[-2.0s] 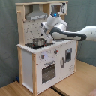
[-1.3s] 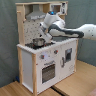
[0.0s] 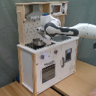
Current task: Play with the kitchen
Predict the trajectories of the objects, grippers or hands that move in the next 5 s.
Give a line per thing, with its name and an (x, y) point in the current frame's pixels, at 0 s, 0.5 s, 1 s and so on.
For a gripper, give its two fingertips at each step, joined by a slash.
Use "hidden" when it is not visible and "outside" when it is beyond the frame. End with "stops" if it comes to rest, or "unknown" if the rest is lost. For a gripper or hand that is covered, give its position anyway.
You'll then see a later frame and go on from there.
gripper: (41, 42)/(45, 46) (41, 41)/(46, 45) (42, 36)/(47, 40) (44, 33)/(49, 38) (46, 31)/(52, 36) (49, 29)/(55, 35) (52, 28)/(58, 35) (54, 29)/(60, 36) (55, 32)/(60, 40) (54, 37)/(59, 44) (51, 40)/(57, 47)

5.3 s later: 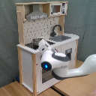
gripper: (48, 42)/(55, 49) (43, 46)/(50, 52) (39, 49)/(46, 54) (36, 51)/(44, 54) (35, 51)/(43, 54) (35, 52)/(43, 54) (36, 52)/(44, 53) (38, 52)/(45, 53) (40, 53)/(48, 53) (43, 54)/(50, 54) (46, 54)/(52, 54)

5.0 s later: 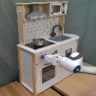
gripper: (46, 54)/(52, 54) (48, 55)/(53, 54) (49, 56)/(54, 54) (49, 56)/(54, 54) (49, 56)/(54, 54) (49, 57)/(54, 54) (50, 56)/(55, 53) (53, 53)/(59, 51) (53, 54)/(59, 52) (55, 50)/(61, 49) (56, 50)/(63, 50)

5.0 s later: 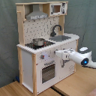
gripper: (56, 50)/(63, 50) (57, 51)/(63, 51) (57, 53)/(62, 53) (55, 55)/(61, 57) (54, 57)/(59, 59) (52, 56)/(57, 60) (52, 56)/(56, 60) (52, 55)/(55, 61) (52, 55)/(54, 62) (53, 57)/(54, 64) (54, 58)/(54, 65)

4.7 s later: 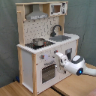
gripper: (53, 57)/(54, 64) (54, 57)/(55, 65) (54, 58)/(54, 66) (53, 58)/(53, 66) (54, 54)/(54, 61) (54, 51)/(53, 59) (52, 51)/(53, 58) (51, 51)/(52, 58) (49, 51)/(51, 57) (48, 51)/(51, 56) (47, 51)/(50, 54)

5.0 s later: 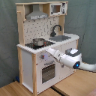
gripper: (47, 51)/(50, 54) (46, 51)/(50, 53) (46, 52)/(51, 53) (45, 54)/(51, 54) (44, 57)/(50, 55) (42, 58)/(48, 55) (41, 57)/(47, 54) (43, 51)/(50, 50) (45, 42)/(51, 43) (45, 37)/(51, 39) (44, 34)/(50, 38)

